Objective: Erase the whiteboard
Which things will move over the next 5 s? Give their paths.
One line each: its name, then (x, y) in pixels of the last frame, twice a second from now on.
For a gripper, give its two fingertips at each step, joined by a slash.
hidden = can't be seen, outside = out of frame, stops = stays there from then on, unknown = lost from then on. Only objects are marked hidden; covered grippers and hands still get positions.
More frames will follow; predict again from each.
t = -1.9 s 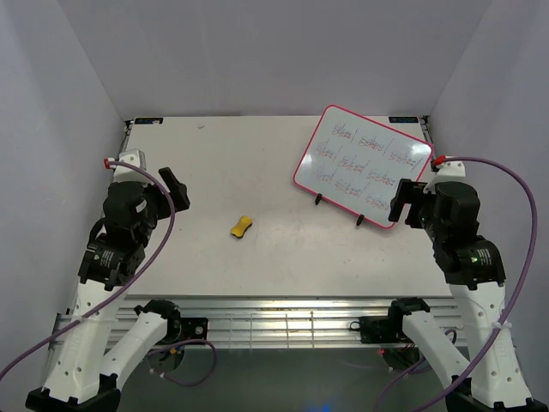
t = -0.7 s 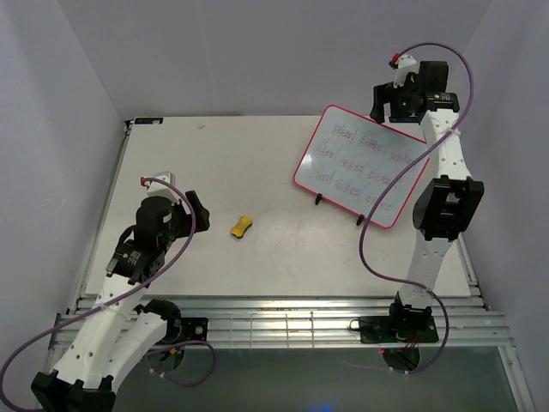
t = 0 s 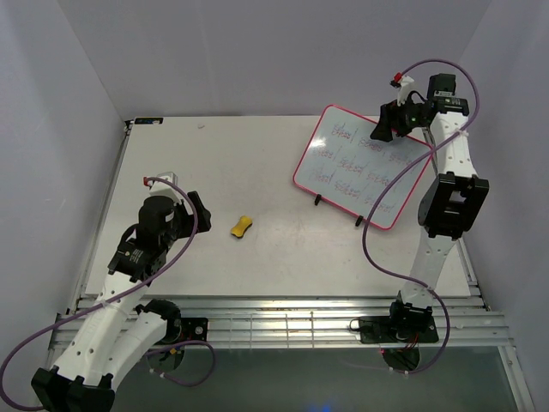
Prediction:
pink-framed whiteboard: (361, 167) (354, 167) (353, 168) (353, 170) (352, 174) (353, 168) (315, 188) (315, 214) (313, 224) (313, 229) (311, 231)
wire easel stand with black feet: (349, 191) (345, 197) (344, 198) (344, 199) stops
robot's left gripper: (179, 217)/(208, 212) (179, 217)/(208, 212) (179, 217)/(208, 212) (179, 217)/(208, 212) (179, 217)/(207, 212) (177, 217)/(206, 211) (182, 217)/(210, 211) (212, 221)/(238, 217) (227, 216)/(251, 221) (230, 222)/(248, 227) (234, 222)/(243, 224)
robot's right gripper: (371, 137)/(385, 129) (372, 141)/(381, 135) (371, 147)/(377, 143) (371, 147)/(373, 145) (369, 151)/(370, 151) (377, 137)/(378, 136) (339, 155)/(340, 155) (332, 189)/(333, 189) (331, 201)/(331, 200) (331, 204)/(331, 204) (330, 206)/(331, 206)

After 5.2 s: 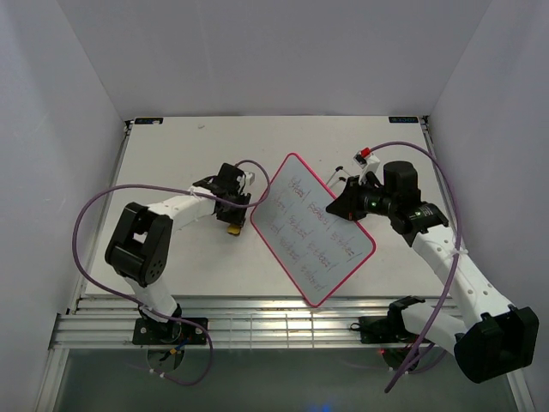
pink-framed whiteboard: (310, 233) (305, 230) (305, 230) (306, 230) (306, 230) (305, 229) (303, 225) stops
yellow bone-shaped eraser: (237, 224) (266, 201) (287, 188) (305, 187) (313, 198) (306, 203) (303, 215) (297, 200) (299, 205) (268, 198) (289, 211)
robot's left gripper: (233, 221)/(242, 223) (252, 195)/(261, 198) (283, 180)/(291, 184) (314, 185)/(322, 191) (279, 169)/(288, 172) (298, 193)/(306, 197) (297, 208)/(306, 212) (303, 197)/(312, 201) (302, 196)/(311, 199) (258, 196)/(266, 196) (294, 211)/(301, 214)

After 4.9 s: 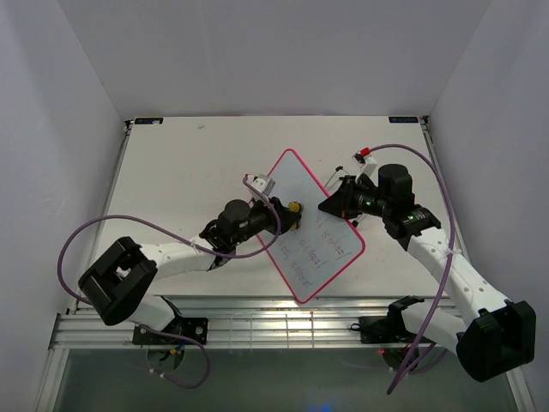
pink-framed whiteboard: (301, 227) (299, 225) (294, 231) (293, 227) (293, 227) (292, 224) (291, 220) (290, 220) (287, 221) (288, 219) (289, 216)
yellow bone-shaped eraser: (294, 215) (256, 185) (302, 232) (270, 202) (275, 202) (289, 236) (273, 218) (310, 234) (266, 217) (310, 250) (289, 238)
robot's left gripper: (292, 210)/(299, 213) (254, 181)/(262, 181) (301, 220)/(308, 226) (259, 191)/(267, 192) (264, 186)/(272, 187) (297, 248)/(304, 253) (261, 210)/(269, 211) (309, 229)/(316, 234) (262, 213)/(269, 214) (311, 246)/(318, 253) (285, 232)/(293, 235)
robot's right gripper: (319, 204)/(319, 204) (316, 203)/(317, 203) (314, 207)/(315, 207) (309, 205)/(310, 205) (312, 205)/(312, 205) (311, 202)/(312, 202) (308, 201)/(309, 201) (309, 199)/(310, 199) (305, 200)/(306, 200) (307, 198)/(308, 198) (309, 196)/(310, 196)

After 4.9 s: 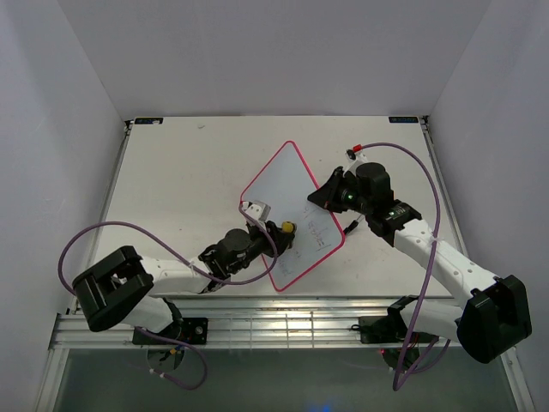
yellow bone-shaped eraser: (287, 235) (303, 255) (309, 223) (306, 216) (284, 198) (292, 209) (297, 214) (306, 229) (306, 226) (300, 218) (306, 234)
robot's left gripper: (286, 231)/(294, 235) (302, 249)/(310, 255) (307, 217)/(315, 223) (303, 209)/(311, 214) (281, 193)/(289, 196) (294, 209)/(302, 212) (296, 214)/(305, 214) (307, 231)/(315, 232) (307, 222)/(316, 224) (296, 214)/(304, 215) (303, 229)/(312, 232)

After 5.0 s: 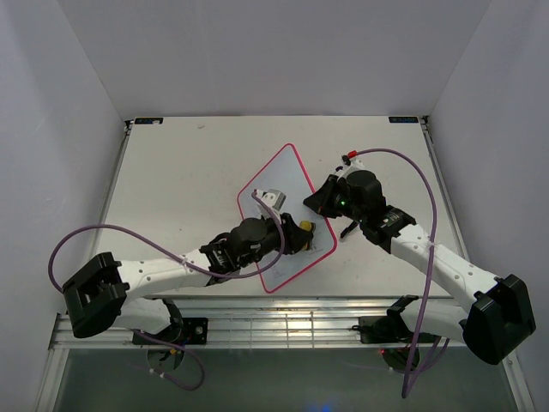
yellow bone-shaped eraser: (306, 235) (277, 220) (316, 254) (303, 236) (308, 235) (317, 239) (316, 235) (314, 240) (313, 247) (305, 242) (301, 242)
robot's left gripper: (304, 232)/(312, 235) (275, 217)/(283, 218) (316, 248)/(322, 255) (306, 236)/(314, 242) (305, 220)/(314, 225) (316, 234)/(324, 240) (314, 230)/(322, 235) (314, 243)/(323, 248) (319, 246)/(328, 252) (302, 239)/(311, 244) (299, 239)/(307, 243)

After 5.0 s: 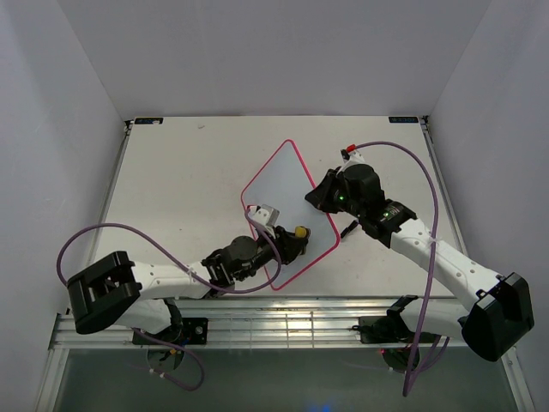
pink-framed whiteboard: (287, 215) (282, 215) (285, 215) (286, 215) (283, 218) (282, 216) (282, 215) (281, 215) (281, 215) (280, 216) (277, 221)
yellow bone-shaped eraser: (300, 240) (316, 261) (289, 219) (251, 210) (244, 209) (265, 204) (247, 208) (267, 209) (255, 212) (258, 215) (261, 215)
robot's left gripper: (299, 237)/(307, 241) (315, 255)/(323, 261) (289, 218)/(297, 221) (250, 206)/(258, 205) (241, 208)/(248, 206) (264, 202)/(270, 202) (246, 206)/(252, 204) (266, 208)/(271, 207) (251, 204)/(256, 202) (263, 213)/(268, 212) (256, 216)/(262, 215)
robot's right gripper: (306, 196)/(308, 196) (302, 196)/(303, 196) (303, 196)/(304, 196) (304, 197)/(305, 198) (301, 200)/(302, 200) (299, 197)/(300, 197) (299, 197)/(301, 197) (298, 197)/(300, 197) (297, 197)/(299, 197) stops

